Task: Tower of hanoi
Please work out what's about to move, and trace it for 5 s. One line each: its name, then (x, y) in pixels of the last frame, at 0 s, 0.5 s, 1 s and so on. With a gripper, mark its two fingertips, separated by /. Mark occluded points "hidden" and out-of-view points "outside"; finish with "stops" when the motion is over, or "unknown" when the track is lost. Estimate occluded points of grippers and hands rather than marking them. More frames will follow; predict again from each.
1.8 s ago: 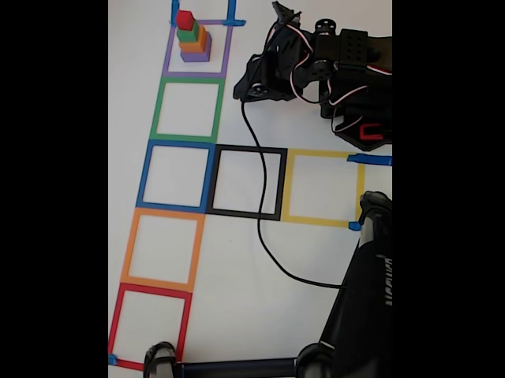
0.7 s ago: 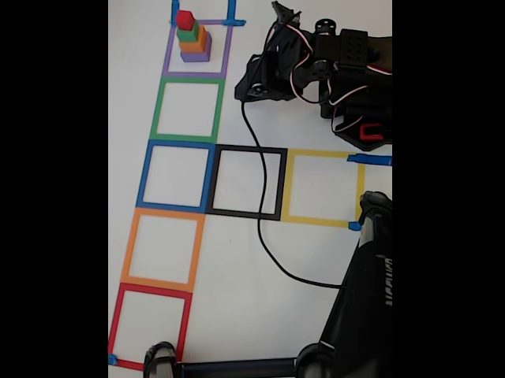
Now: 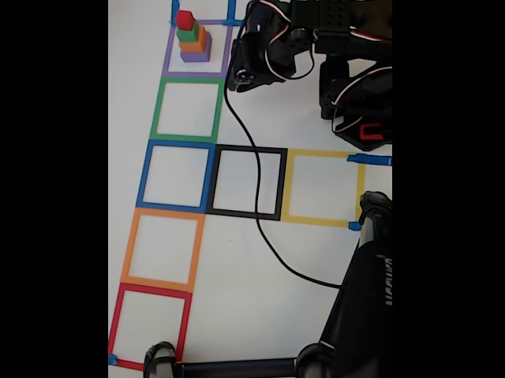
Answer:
black robot gripper: (230, 88)/(232, 81) (189, 22)/(193, 15) (198, 0)/(205, 0) (202, 8)/(213, 0) (194, 22)/(209, 0) (183, 29)/(200, 0) (178, 32)/(196, 0) (177, 32)/(196, 0) (174, 34)/(194, 0) (170, 36)/(189, 2) (171, 34)/(187, 5)

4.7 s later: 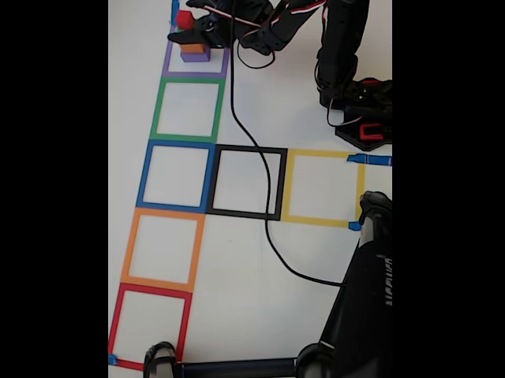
red cube: (185, 20) (185, 20) (185, 20) (183, 18) (179, 13) (175, 7) hidden hidden (204, 31) (196, 68) (192, 77)
black robot gripper: (168, 37)/(187, 3) (173, 31)/(188, 6) (176, 31)/(188, 10) (176, 28)/(187, 10) (172, 23)/(184, 5) (169, 17)/(181, 0) outside outside (202, 42)/(208, 21) (193, 78)/(199, 58) (190, 87)/(195, 68)

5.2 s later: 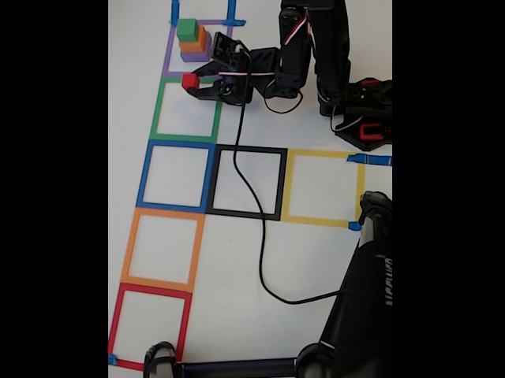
red cube: (190, 81) (187, 94) (188, 97) (190, 100) stops
black robot gripper: (188, 91)/(193, 73) (184, 102)/(189, 85) (185, 106)/(190, 89) (187, 109)/(192, 92) (187, 112)/(192, 93) (185, 112)/(190, 89) (181, 92)/(185, 76) outside outside outside (211, 15)/(227, 1)

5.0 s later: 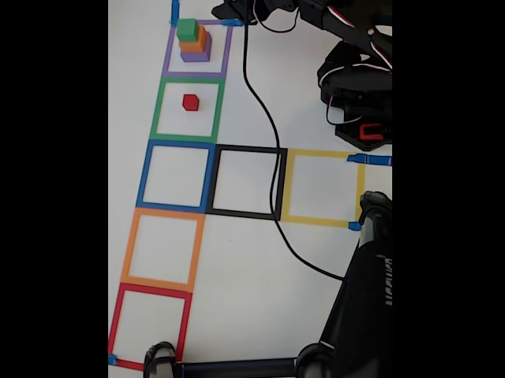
green cube: (188, 31) (188, 31) (188, 31) (188, 31) (188, 31) (188, 31) (186, 32) (186, 32) (182, 32) (178, 26) (178, 13)
black robot gripper: (212, 13)/(229, 0) (189, 47)/(208, 14) (185, 48)/(203, 14) (183, 51)/(202, 15) (177, 46)/(196, 10) (175, 51)/(193, 16) (174, 53)/(190, 20) (179, 45)/(192, 22) (177, 45)/(189, 23) (175, 40)/(186, 16) (177, 28)/(187, 2)

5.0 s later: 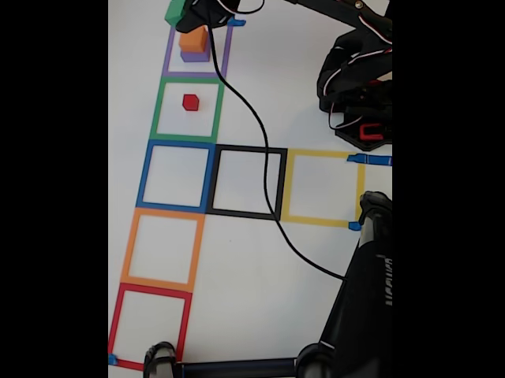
green cube: (178, 13) (208, 30) (226, 54) (194, 125) (183, 140) (181, 150) (183, 156) (181, 163) (185, 169) stops
black robot gripper: (177, 28)/(187, 2) (210, 50)/(216, 9) (230, 75)/(231, 35) (200, 139)/(198, 108) (188, 154)/(186, 125) (185, 163)/(182, 137) (186, 169)/(184, 144) (184, 175)/(181, 150) (188, 182)/(184, 157) (186, 185)/(181, 157) (184, 186)/(175, 155)

